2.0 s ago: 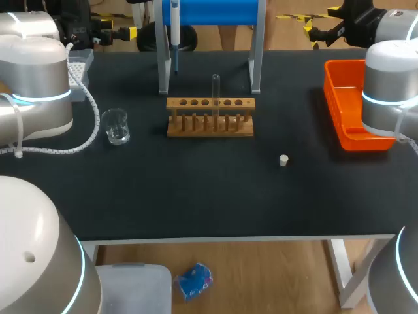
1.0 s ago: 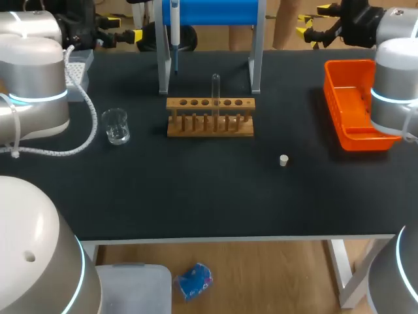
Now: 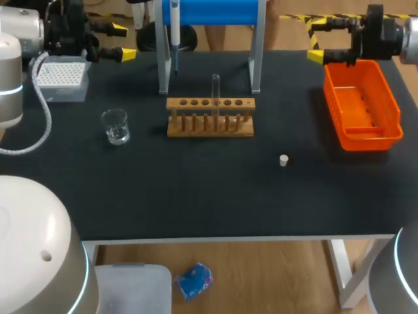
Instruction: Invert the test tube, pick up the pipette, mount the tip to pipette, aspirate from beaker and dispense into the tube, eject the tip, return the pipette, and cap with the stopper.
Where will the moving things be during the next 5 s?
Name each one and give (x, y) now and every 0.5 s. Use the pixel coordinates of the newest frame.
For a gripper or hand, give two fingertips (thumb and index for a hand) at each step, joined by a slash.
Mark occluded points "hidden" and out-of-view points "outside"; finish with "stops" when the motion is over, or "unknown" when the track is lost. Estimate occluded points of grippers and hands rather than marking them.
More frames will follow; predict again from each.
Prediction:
clear glass test tube: (216, 101) (216, 101) (216, 101) (216, 101) (216, 101) (216, 101) (216, 101) (216, 101) (216, 97) (217, 93) (218, 86)
robot's left gripper: (128, 33)/(135, 51) (142, 56)/(148, 77) (144, 57)/(151, 78) (161, 81)/(169, 102) (172, 90)/(179, 112) stops
robot's right gripper: (305, 53)/(307, 29) (288, 93)/(285, 70) (285, 95)/(283, 72) (257, 100)/(254, 77) (234, 97)/(231, 76) (217, 99)/(213, 78) (210, 94)/(208, 82) (208, 92)/(207, 87) (209, 87)/(208, 82) (210, 83)/(209, 78) (211, 77)/(209, 71)

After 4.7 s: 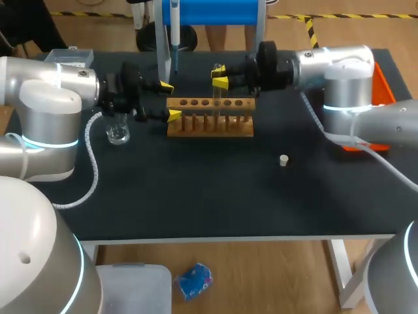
clear glass test tube: (217, 92) (219, 82) (222, 75) (229, 82) (236, 88) (239, 87) (242, 87) (239, 90) (236, 91) (231, 91) (227, 90)
robot's left gripper: (173, 90)/(180, 112) (173, 90)/(180, 112) (175, 84)/(181, 109) (177, 77)/(180, 109) (183, 73)/(183, 108) (193, 77)/(187, 108) (197, 84)/(186, 107) (204, 83)/(196, 107) (199, 85)/(197, 106) (201, 87)/(204, 104) (204, 88)/(202, 109)
robot's right gripper: (210, 81)/(209, 76) (212, 73)/(211, 68) (218, 56)/(217, 52) (224, 60)/(222, 61) (230, 59)/(227, 62) (230, 58)/(229, 64) (231, 59)/(230, 65) (228, 68)/(227, 74) (225, 67)/(225, 73) (218, 68)/(218, 74) (216, 68)/(217, 73)

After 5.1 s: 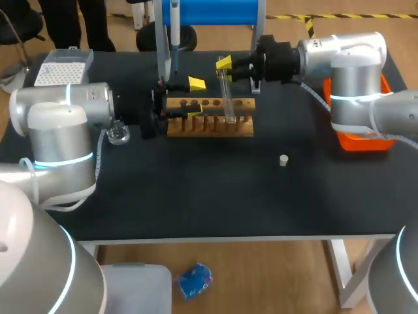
clear glass test tube: (226, 90) (216, 87) (213, 86) (212, 86) (211, 85) (201, 81) (201, 83) (204, 80) (208, 75) (212, 72) (216, 68)
human hand on the right: outside outside outside (43, 38)/(50, 44) (31, 49)/(38, 53) outside outside outside outside outside outside
robot's left gripper: (205, 88)/(202, 109) (217, 92)/(213, 113) (221, 91)/(217, 113) (223, 96)/(221, 108) (222, 100)/(221, 105) (213, 90)/(212, 97) (211, 90)/(210, 97) (214, 76)/(215, 85) (219, 60)/(220, 68) (222, 57)/(223, 64) (228, 48)/(229, 54)
robot's right gripper: (214, 67)/(215, 73) (204, 64)/(205, 70) (200, 64)/(200, 69) (199, 64)/(200, 70) (199, 64)/(200, 70) (211, 51)/(212, 67) (217, 56)/(219, 63) (228, 73)/(231, 63) (239, 91)/(240, 70) (246, 95)/(245, 73) (254, 110)/(251, 85)

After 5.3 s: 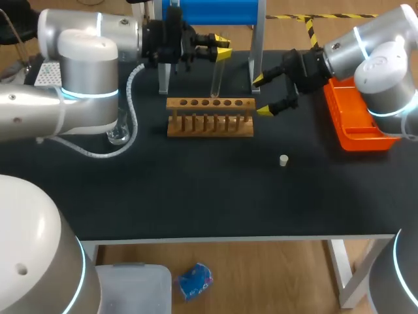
clear glass test tube: (219, 65) (221, 67) (224, 70) (221, 72) (219, 75) (218, 77) (219, 80) (219, 83) (219, 86) (218, 90) (217, 92)
robot's left gripper: (230, 45)/(231, 50) (233, 48)/(234, 53) (234, 52)/(235, 57) (230, 53)/(231, 59) (229, 55)/(230, 61) (227, 57)/(228, 63) (228, 61)/(230, 66) (228, 66)/(229, 71) (227, 69)/(228, 74) (225, 74)/(226, 79) (223, 76)/(225, 80)

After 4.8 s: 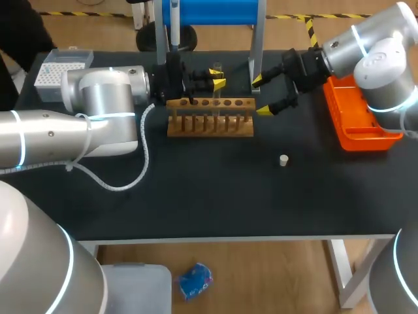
robot's left gripper: (223, 75)/(225, 80) (223, 76)/(225, 81) (211, 65)/(220, 85) (186, 62)/(196, 81) (182, 61)/(192, 81) (170, 57)/(184, 75) (136, 55)/(154, 70) (134, 54)/(152, 67) (110, 59)/(128, 67) (100, 60)/(119, 67) (73, 57)/(97, 66)
robot's right gripper: (256, 113)/(251, 89) (256, 113)/(251, 89) (256, 113)/(251, 89) (256, 113)/(251, 89) (256, 113)/(251, 89) (255, 110)/(251, 86) (258, 116)/(253, 90) (258, 121)/(255, 95) (265, 137)/(259, 111) (263, 147)/(259, 121) (263, 147)/(259, 121)

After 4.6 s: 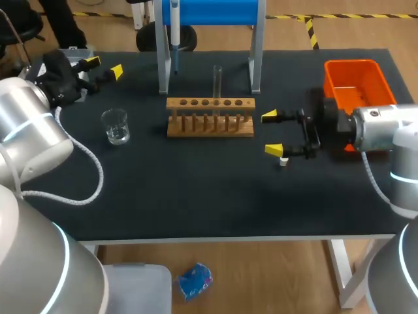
robot's left gripper: (100, 60)/(120, 67) (66, 59)/(90, 67) (38, 63)/(65, 71) (35, 66)/(62, 74) (26, 66)/(54, 74) (32, 65)/(58, 71) (38, 67)/(56, 71) (40, 66)/(54, 69) (41, 65)/(53, 68) stops

